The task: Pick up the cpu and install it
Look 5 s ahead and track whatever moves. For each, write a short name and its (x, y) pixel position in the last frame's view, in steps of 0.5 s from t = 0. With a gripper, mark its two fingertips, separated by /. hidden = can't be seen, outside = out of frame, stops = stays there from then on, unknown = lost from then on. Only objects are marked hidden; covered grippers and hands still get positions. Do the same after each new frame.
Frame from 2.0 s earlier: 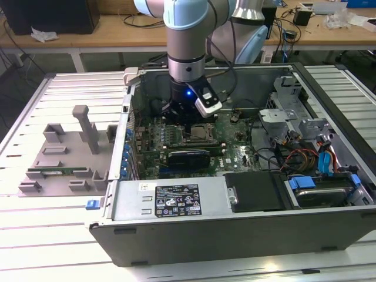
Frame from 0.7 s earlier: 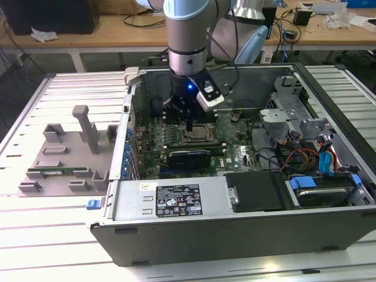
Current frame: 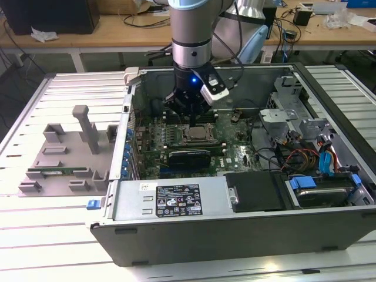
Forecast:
gripper: (194, 126)/(194, 126) (200, 126)/(200, 126) (200, 124)/(200, 124) (200, 124)/(200, 124) (200, 124)/(200, 124) (198, 124)/(198, 124) (184, 125)/(183, 125) (175, 125)/(175, 125) (174, 122)/(174, 122) (173, 110)/(173, 110) (181, 110)/(180, 110)

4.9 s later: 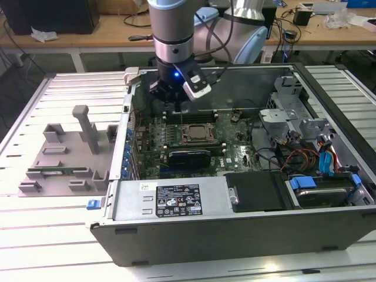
metal CPU socket lever: (182, 116) (189, 118) (193, 119) (193, 119) (193, 119) (193, 119) stops
gripper: (179, 110)/(178, 110) (183, 110)/(183, 110) (185, 112)/(184, 112) (186, 113)/(186, 113) (191, 115)/(191, 115) (195, 116)/(194, 116) (196, 118)/(195, 118) stops

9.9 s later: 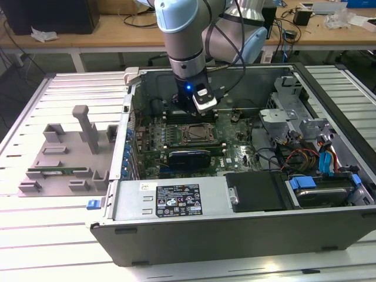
gripper: (201, 120)/(201, 120) (201, 122)/(201, 122) (202, 128)/(202, 128) (203, 122)/(203, 122) (202, 123)/(202, 123) (195, 124)/(195, 124) (195, 125)/(195, 125) (198, 127)/(198, 127) stops

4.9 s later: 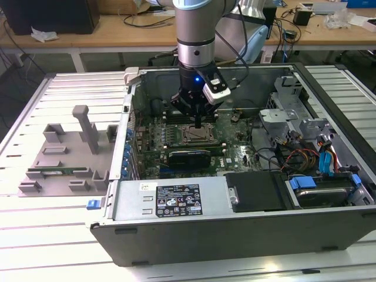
gripper: (199, 127)/(198, 127) (199, 127)/(198, 127) (199, 127)/(198, 127) (199, 124)/(198, 124) (199, 122)/(199, 122) (199, 123)/(199, 123) (200, 128)/(199, 128) (200, 131)/(200, 131) (201, 135)/(200, 135) (200, 136)/(200, 136) (198, 136)/(198, 136)

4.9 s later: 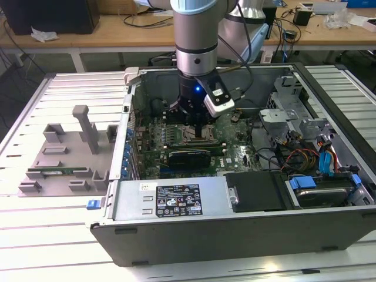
gripper: (199, 136)/(198, 136) (197, 136)/(197, 136) (194, 136)/(194, 136) (193, 138)/(192, 138) (193, 139)/(192, 139) (192, 139)/(192, 139) (192, 139)/(191, 139) (189, 140)/(189, 140) stops

